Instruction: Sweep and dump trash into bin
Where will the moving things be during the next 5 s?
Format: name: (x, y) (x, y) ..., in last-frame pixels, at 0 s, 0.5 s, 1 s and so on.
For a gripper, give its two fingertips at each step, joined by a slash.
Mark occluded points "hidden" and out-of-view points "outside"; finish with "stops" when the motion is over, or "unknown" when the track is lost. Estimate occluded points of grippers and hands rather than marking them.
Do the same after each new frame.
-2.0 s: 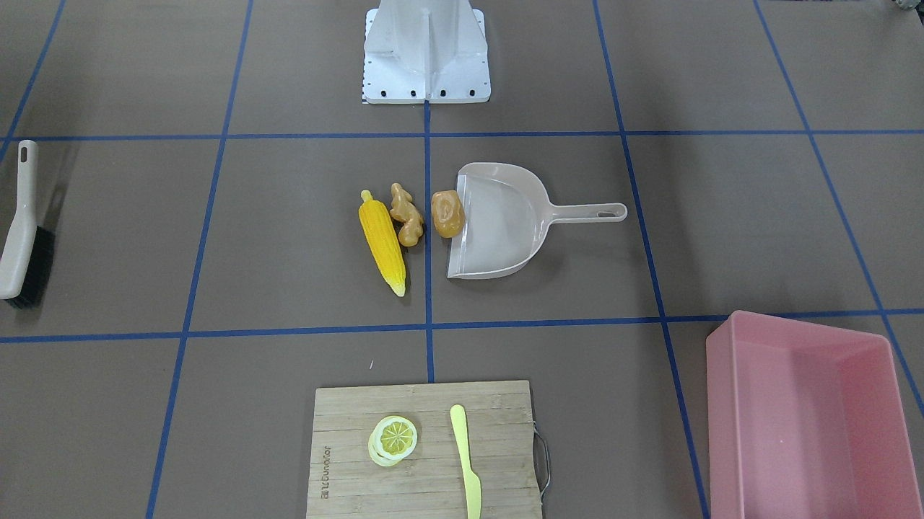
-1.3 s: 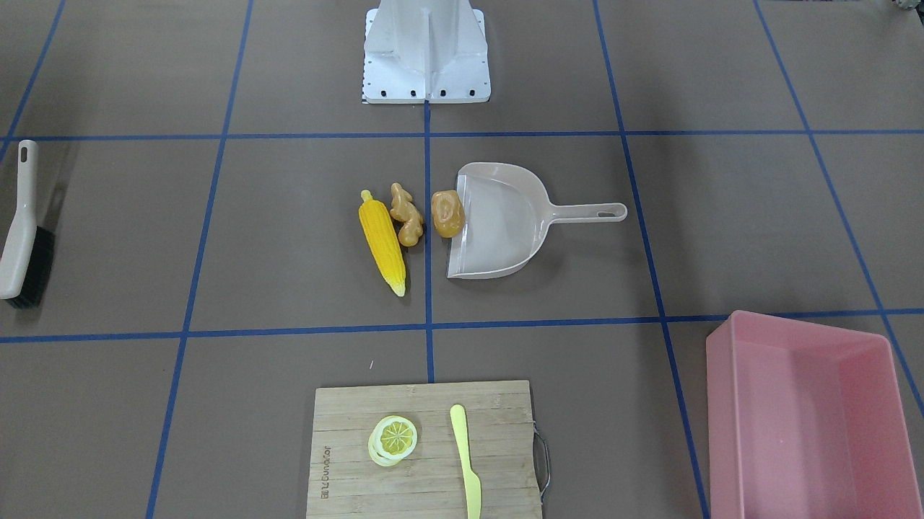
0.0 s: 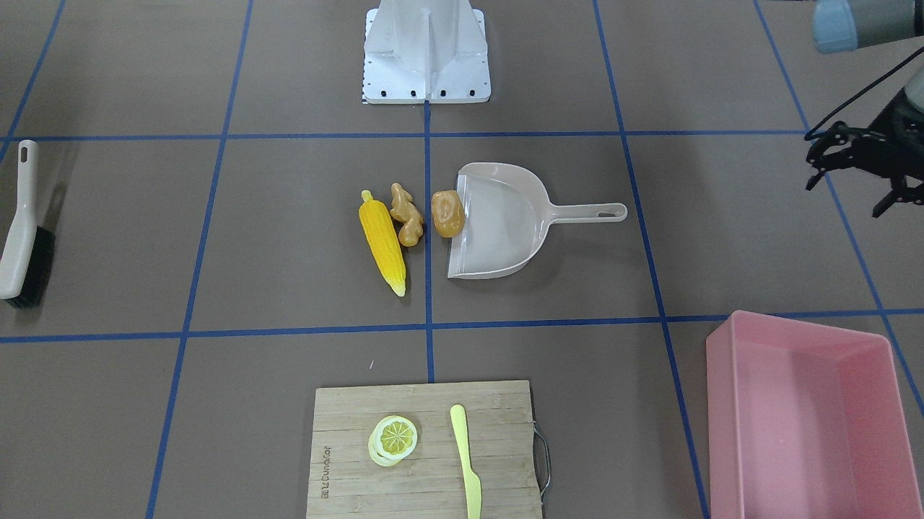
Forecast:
white brush with black bristles: (25, 241) (25, 241) (25, 241) (25, 241) (25, 241) (25, 241) (25, 241) (23, 245) (50, 271) (87, 303) (159, 282)
robot's left gripper: (867, 213)/(807, 189) (753, 227)/(709, 189) (725, 227)/(691, 187) (665, 219)/(643, 179) (640, 231)/(621, 190) (624, 238)/(609, 196) (605, 240)/(593, 200) (600, 245)/(588, 205) (592, 245)/(581, 205) (584, 234)/(575, 193) (591, 230)/(585, 188)
robot's right gripper: outside outside outside (35, 189)/outside (53, 178)/(2, 182) (57, 180)/(7, 183) (52, 185)/(25, 187) (53, 187)/(39, 189) (57, 200)/(42, 202) (96, 236)/(78, 239) (191, 226)/(174, 230)

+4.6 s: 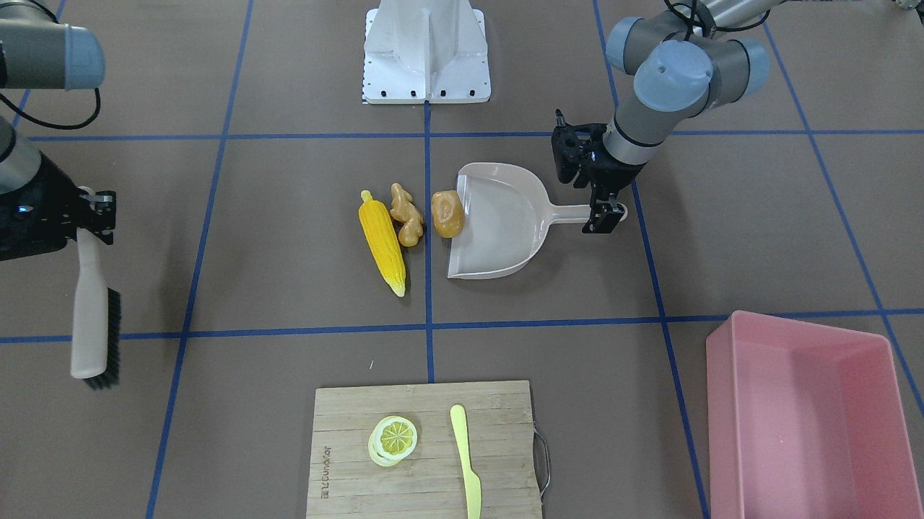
white brush with black bristles: (94, 310) (176, 274) (257, 239) (312, 216) (337, 208) (362, 210) (383, 212) (402, 208) (421, 204) (438, 204) (454, 204)
yellow corn cob: (383, 242) (383, 242) (383, 242) (383, 242) (383, 242) (393, 241) (408, 239) (427, 237) (446, 235) (464, 233) (482, 231)
ginger root: (407, 215) (407, 215) (407, 215) (407, 215) (407, 215) (418, 214) (434, 212) (454, 209) (473, 206) (490, 206) (507, 206)
brown potato: (448, 213) (448, 213) (448, 213) (448, 213) (448, 213) (452, 211) (463, 207) (483, 203) (502, 198) (519, 197) (535, 197)
robot's left gripper: (585, 233)/(576, 192) (592, 229)/(585, 188) (598, 230)/(591, 189) (598, 234)/(590, 193) (598, 237)/(590, 197) (600, 239)/(591, 198) (605, 236)/(596, 196) stops
robot's right gripper: (113, 240)/(95, 243) (209, 219)/(191, 222) (274, 184)/(259, 185) (319, 147)/(305, 148) (339, 146)/(325, 146) (366, 162)/(352, 163) (392, 160)/(379, 161) (418, 155)/(405, 157) (440, 154)/(427, 157) (467, 153)/(454, 156) (481, 149)/(469, 152)

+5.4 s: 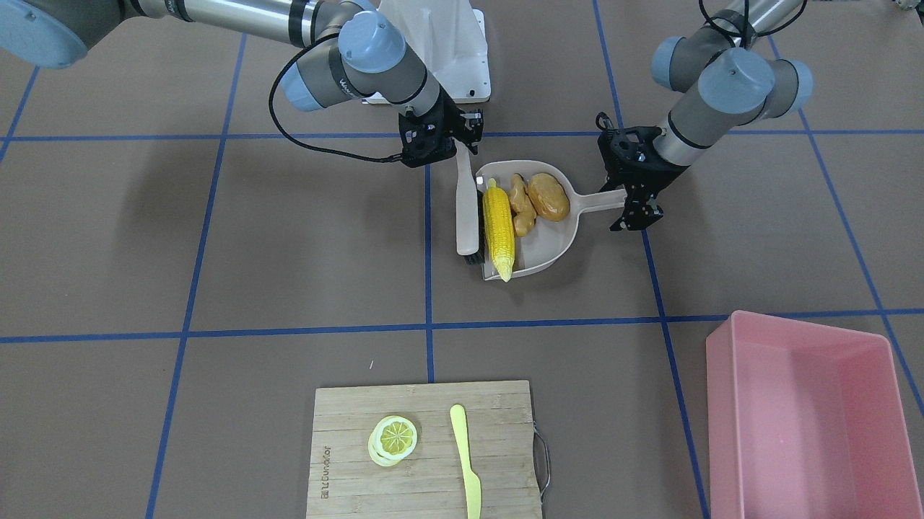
white brush with black bristles: (468, 205) (446, 205) (424, 205) (403, 205) (376, 234) (368, 266) (380, 299) (414, 324) (442, 294) (470, 264) (488, 245)
white dustpan: (536, 215) (535, 220) (534, 225) (533, 230) (535, 235) (537, 238) (539, 242) (539, 249) stops
yellow corn cob: (498, 229) (484, 259) (469, 288) (454, 318) (453, 320) (453, 320) (454, 320) (457, 318) (481, 299) (505, 279) (521, 269)
ginger root: (521, 206) (519, 224) (517, 241) (516, 258) (519, 262) (523, 266) (526, 270) (527, 277) (535, 273) (543, 270) (551, 269)
brown potato: (549, 196) (544, 206) (540, 217) (536, 227) (539, 232) (542, 235) (544, 239) (544, 245) (547, 233) (550, 222) (550, 214)
robot's left gripper: (608, 228)/(599, 203) (603, 214)/(602, 213) (601, 212)/(601, 210) (598, 210)/(597, 209) (600, 213)/(600, 212) (603, 216)/(602, 215) (605, 219)/(605, 218) stops
robot's right gripper: (476, 152)/(464, 156) (465, 158)/(453, 161) (455, 159)/(443, 161) (421, 144)/(408, 146) (369, 166)/(354, 168) (352, 205)/(338, 209) (359, 243)/(345, 248) (387, 257)/(374, 261) (423, 232)/(410, 236) (446, 205)/(434, 210) (467, 189)/(455, 194)

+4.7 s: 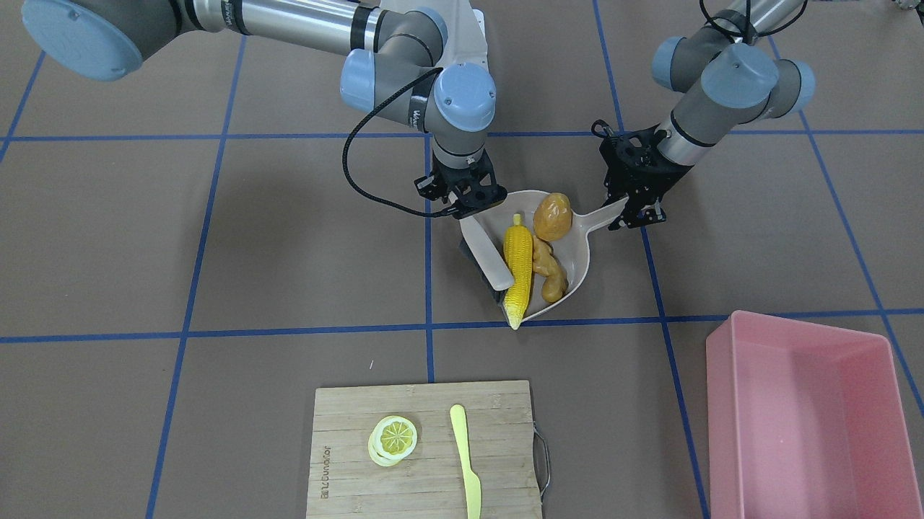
white brush with black bristles: (484, 249) (493, 242) (483, 232) (468, 222) (442, 213) (395, 190) (348, 168) (263, 177) (149, 210) (43, 242) (16, 274)
white dustpan: (539, 249) (541, 249) (536, 247) (530, 245) (527, 244) (555, 244) (583, 244) (672, 254) (803, 272) (923, 291) (917, 328)
yellow corn cob: (517, 270) (525, 268) (519, 267) (509, 264) (498, 261) (530, 260) (562, 260) (656, 272) (796, 293) (923, 316) (923, 357)
ginger root: (547, 268) (554, 269) (548, 267) (540, 264) (532, 264) (565, 265) (598, 266) hidden hidden hidden hidden
brown potato: (552, 216) (548, 212) (539, 208) (530, 205) (525, 206) (551, 204) (577, 203) (666, 217) (800, 242) (923, 268) (918, 307)
robot's left gripper: (604, 224)/(604, 223) (606, 224)/(605, 223) (603, 223)/(602, 222) (593, 220)/(593, 218) (589, 217)/(588, 216) (582, 211)/(582, 210) (612, 210)/(611, 208) (778, 199)/(777, 198) outside outside outside
robot's right gripper: (457, 196)/(445, 201) (471, 185)/(458, 190) (465, 178)/(453, 183) (443, 164)/(430, 169) (422, 158)/(409, 162) (394, 138)/(381, 143) (344, 109)/(329, 114) (268, 94)/(251, 98) (157, 119)/(138, 123) (66, 168)/(46, 171) (25, 212)/(8, 215)

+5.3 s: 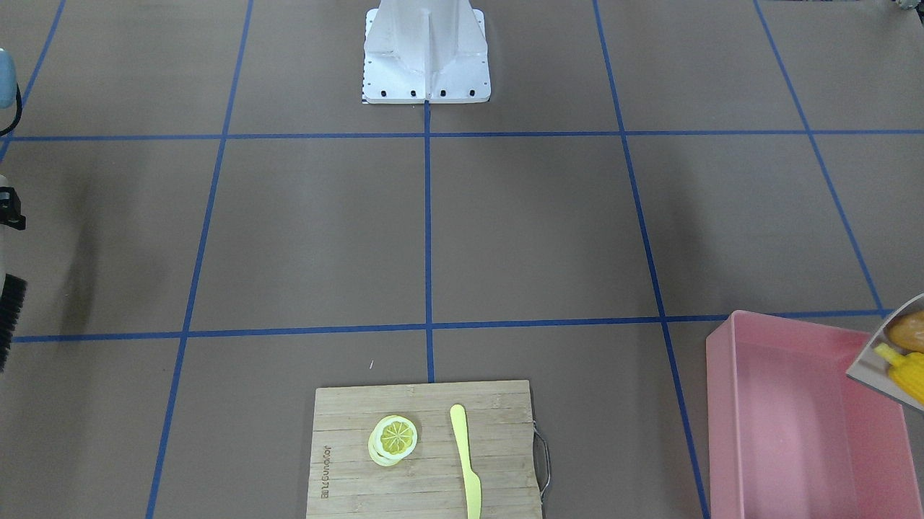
white brush with black bristles: (0, 293) (15, 285) (30, 278) (61, 263) (84, 253) (95, 251) stops
white dustpan: (912, 350) (914, 354) (910, 357) (800, 343) (680, 305) (542, 225) (503, 209) (506, 218) stops
yellow corn cob: (923, 382) (853, 449) (785, 512) stops
brown potato: (915, 330) (838, 397) (765, 460) stops
robot's left gripper: outside outside outside outside (673, 247)/(672, 246) (579, 204)/(579, 203) (573, 208)/(572, 197) (598, 228)/(589, 182) (740, 248)/(705, 206) (875, 205)/(819, 193) (909, 175)/(867, 180)
robot's right gripper: (23, 227)/(6, 229) (31, 219)/(16, 221) (60, 207)/(46, 209) (92, 197)/(78, 199) (115, 189)/(101, 190) (125, 186)/(93, 188) (129, 186)/(80, 189) (44, 228)/outside outside outside outside

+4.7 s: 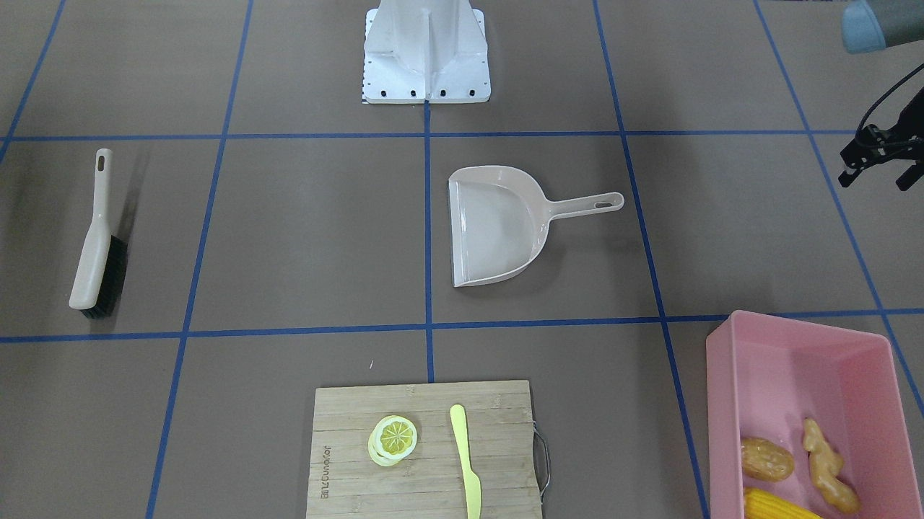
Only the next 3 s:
robot's left gripper: (892, 182)/(842, 181) outside/(894, 193) outside/(905, 210) outside/(915, 209) outside outside outside

